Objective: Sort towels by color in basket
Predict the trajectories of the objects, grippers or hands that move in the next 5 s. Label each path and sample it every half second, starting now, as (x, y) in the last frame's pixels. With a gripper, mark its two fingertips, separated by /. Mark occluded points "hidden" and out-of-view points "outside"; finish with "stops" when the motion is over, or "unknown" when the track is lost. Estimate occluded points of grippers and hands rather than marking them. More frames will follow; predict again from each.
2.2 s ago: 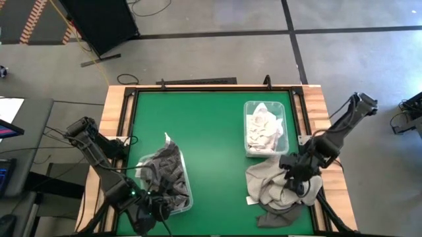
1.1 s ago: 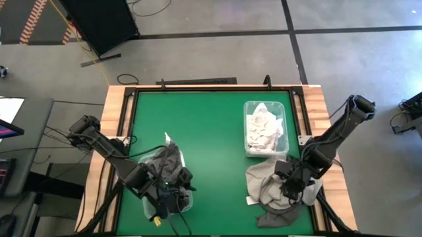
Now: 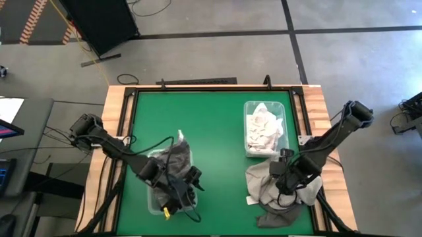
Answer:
light gray towel: (272, 181) (272, 181) (271, 181) (266, 161) (260, 136) (259, 131) (261, 140) (264, 155) (266, 171) (265, 175) (265, 175)
pale ribbed towel: (293, 186) (293, 186) (292, 186) (290, 186) (288, 185) (288, 185) (288, 185) (287, 183) stops
robot's left gripper: (202, 192)/(194, 203) (193, 199)/(184, 210) (180, 193)/(173, 206) (177, 192)/(170, 205) stops
robot's right gripper: (278, 179)/(279, 168) (277, 176)/(278, 166) (276, 174)/(276, 174) (268, 164)/(268, 163) (271, 122)/(272, 122) (276, 96)/(276, 95) (275, 130)/(276, 129) (301, 162)/(301, 161) (296, 170)/(295, 160) (281, 183)/(281, 172) (268, 191)/(267, 180)

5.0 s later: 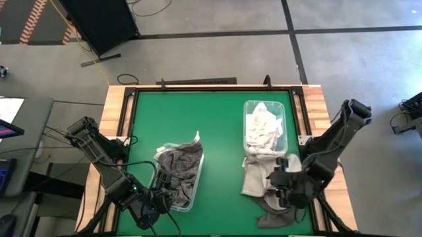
clear plastic basket: (265, 128) (265, 128) (265, 128) (264, 128) (264, 127) (263, 126) (262, 124) (262, 123) stops
white towel: (262, 129) (262, 129) (262, 128) (262, 127) (262, 126) (261, 125) (260, 124) (260, 122) stops
light gray towel: (265, 175) (265, 175) (263, 161) (261, 147) (259, 136) (258, 136) (256, 135) (255, 135) (256, 133) stops
robot's right gripper: (268, 191)/(267, 180) (269, 191)/(269, 178) (267, 177)/(267, 176) (262, 152)/(262, 152) (272, 95)/(273, 95) (270, 114)/(270, 114) (264, 137)/(264, 134) (259, 132)/(260, 128) (260, 137)/(262, 132) (262, 151)/(262, 145) (263, 150)/(263, 144)

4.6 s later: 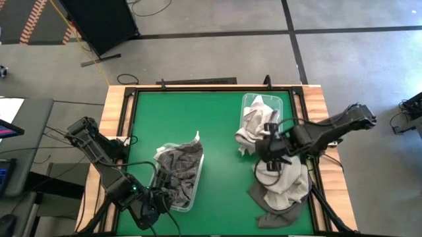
robot's right gripper: (262, 151)/(262, 145) (263, 150)/(262, 144) (262, 146)/(262, 146) (260, 143)/(260, 143) (263, 125)/(263, 125) (260, 116)/(260, 116) (260, 125)/(260, 124) (260, 131)/(261, 131) (256, 131)/(257, 128) (266, 135)/(268, 128) (253, 134)/(255, 126)

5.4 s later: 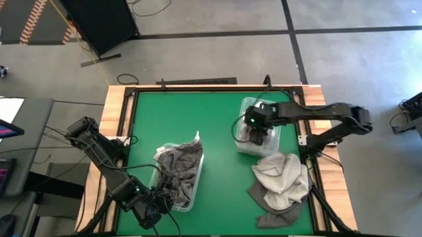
pale ribbed towel: (282, 179) (282, 179) (282, 179) (282, 179) (282, 179) (282, 179) (282, 179) (281, 179) (280, 177) (273, 173) (262, 169)
robot's right gripper: (251, 132)/(253, 124) (254, 136)/(256, 129) (257, 132)/(260, 126) (266, 139)/(268, 132) (285, 171)/(285, 163) (282, 189)/(282, 181) (284, 192)/(285, 184) (285, 196)/(285, 188) (283, 189)/(284, 181) (280, 182)/(280, 182) (269, 164)/(269, 163)

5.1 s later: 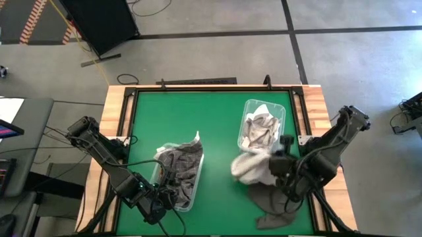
clear plastic basket: (262, 129) (261, 118) (262, 103) (255, 112) (254, 117) (254, 117) (254, 117) (254, 117) (253, 117) (251, 118) (250, 121)
white towel: (260, 128) (260, 117) (262, 100) (254, 112) (253, 117) (253, 117) (253, 117) (252, 117) (251, 117) (250, 117) (249, 120)
light gray towel: (260, 133) (260, 120) (261, 104) (254, 114) (253, 119) hidden hidden hidden (251, 117) stops
pale ribbed towel: (260, 169) (254, 137) (251, 123) (245, 149) (240, 156) (240, 146) (246, 131) (250, 126) (251, 125) (248, 124) (248, 126)
robot's right gripper: (268, 154)/(268, 154) (270, 104)/(270, 103) (264, 109)/(264, 108) (252, 134)/(252, 133) (248, 149)/(248, 149) (261, 104)/(261, 103) (265, 95)/(265, 94) (255, 114)/(256, 113) (253, 118)/(253, 117) (248, 122)/(249, 121) (249, 123)/(251, 119)

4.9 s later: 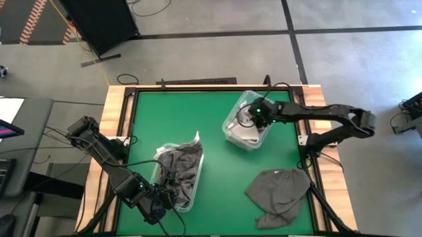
dark gray towel: (278, 196) (278, 196) (278, 196) (278, 196) (278, 196) (276, 197) (266, 196) (257, 195) (231, 188) (208, 171) (193, 137)
robot's left gripper: (179, 186)/(174, 198) (179, 186)/(174, 199) (179, 186)/(174, 199) (179, 186)/(174, 199) (179, 186)/(174, 199) (180, 187)/(175, 200) (181, 187)/(176, 201) (181, 187)/(176, 200) (185, 189)/(179, 202) (180, 175)/(178, 188) (159, 158)/(159, 173)
robot's right gripper: (248, 123)/(250, 121) (256, 110)/(261, 105) (258, 123)/(260, 116) (274, 167)/(270, 160) (273, 193)/(272, 185) (287, 204)/(287, 196) (283, 202)/(283, 195) (263, 193)/(263, 193) (240, 183)/(240, 183) (221, 157)/(221, 157) (209, 118)/(209, 118)

